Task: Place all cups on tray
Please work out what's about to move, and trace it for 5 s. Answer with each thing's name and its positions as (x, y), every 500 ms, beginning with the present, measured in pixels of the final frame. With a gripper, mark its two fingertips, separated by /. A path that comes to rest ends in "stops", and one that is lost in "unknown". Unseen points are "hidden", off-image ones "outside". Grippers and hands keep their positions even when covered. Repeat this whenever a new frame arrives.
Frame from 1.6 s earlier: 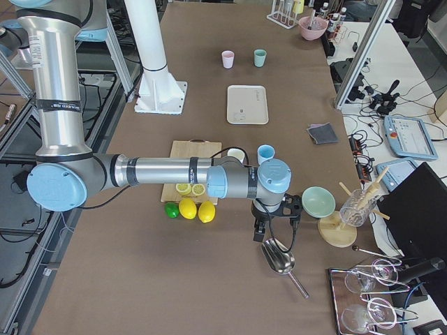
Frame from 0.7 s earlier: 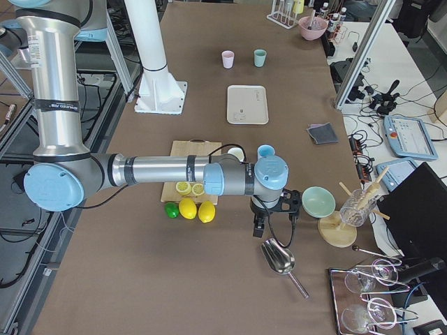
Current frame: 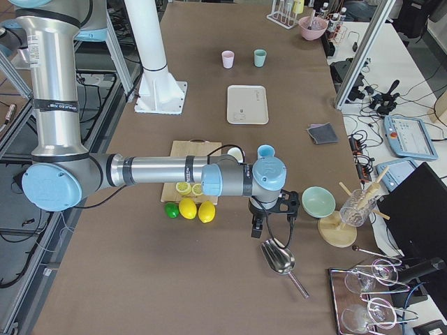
cream white cup: (236, 158) hidden hidden hidden (236, 158) (236, 158) (236, 158) (235, 157) (236, 151) (240, 136) (244, 121)
robot's left gripper: outside outside outside outside/(264, 2) (266, 3)/(265, 7) (265, 5)/(264, 9) (264, 5)/(263, 10) (264, 5)/(262, 10) (264, 6)/(263, 10) (258, 19)/(258, 23) (245, 36)/(244, 40)
robot's right gripper: (259, 207)/(256, 232) (260, 207)/(256, 232) (266, 193)/(265, 217) (268, 176)/(270, 198) (263, 157)/(266, 177) (250, 151)/(251, 170) (239, 152)/(239, 169) (233, 158)/(234, 169) (232, 157)/(232, 158) (238, 141)/(238, 142) (244, 122)/(244, 122)

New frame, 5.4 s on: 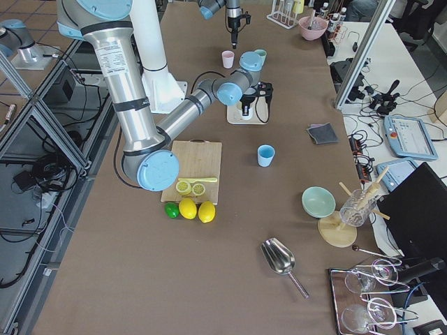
pink cup: (228, 59) (227, 60) (227, 61) hidden hidden hidden (235, 89) stops
robot's left gripper: (236, 42)/(235, 47) (230, 49)/(228, 54) (227, 56)/(227, 56) (234, 57)/(234, 57) (240, 62)/(240, 63) (239, 72)/(239, 72) (234, 82)/(234, 82) (235, 83)/(235, 84) (239, 76)/(240, 82) (245, 69)/(246, 75) (257, 56)/(258, 61)
robot's right gripper: (244, 115)/(244, 115) (245, 110)/(245, 110) (245, 109)/(245, 110) (244, 109)/(244, 110) (244, 110)/(244, 110) (252, 101)/(252, 111) (271, 102)/(270, 117) (281, 129)/(282, 145) (269, 151)/(271, 167) (260, 151)/(261, 167) (265, 146)/(266, 152)

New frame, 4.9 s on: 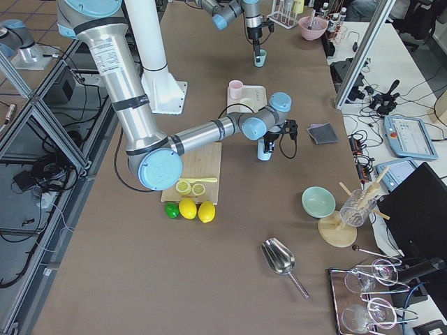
blue cup: (265, 149) (268, 130) (272, 112) (269, 109) (267, 106) (264, 103) (263, 107) stops
green cup: (260, 58) (260, 58) (260, 58) (260, 58) (260, 58) (260, 58) (262, 58) (263, 61) (258, 73) (257, 82) (259, 88)
robot's left gripper: (255, 57)/(256, 63) (264, 47)/(264, 51) (267, 34)/(265, 40) (265, 36)/(263, 42) (261, 45)/(259, 52) (258, 55)/(258, 56) (265, 51)/(265, 51) (263, 57)/(263, 58) (254, 73)/(254, 74) (256, 83)/(256, 83) (256, 81)/(257, 85)
robot's right gripper: (264, 147)/(265, 154) (270, 137)/(270, 138) (272, 114)/(272, 114) (269, 103)/(269, 103) (265, 103)/(265, 103) (264, 105)/(264, 106) (265, 108)/(265, 108) (271, 99)/(271, 110) (277, 107)/(277, 122) (280, 116)/(280, 131) (284, 119)/(284, 135)

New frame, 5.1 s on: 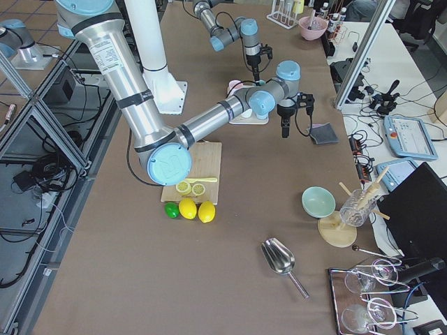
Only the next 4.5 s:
robot's left gripper: (256, 78)/(257, 83) (264, 51)/(265, 58) (273, 23)/(271, 32) (268, 12)/(267, 19) outside/(264, 3) outside stops
robot's right gripper: (285, 120)/(285, 136) (286, 134)/(286, 151) (288, 157)/(288, 175) (279, 187)/(279, 207) (269, 200)/(269, 223) (267, 203)/(267, 227) (266, 203)/(267, 227) stops

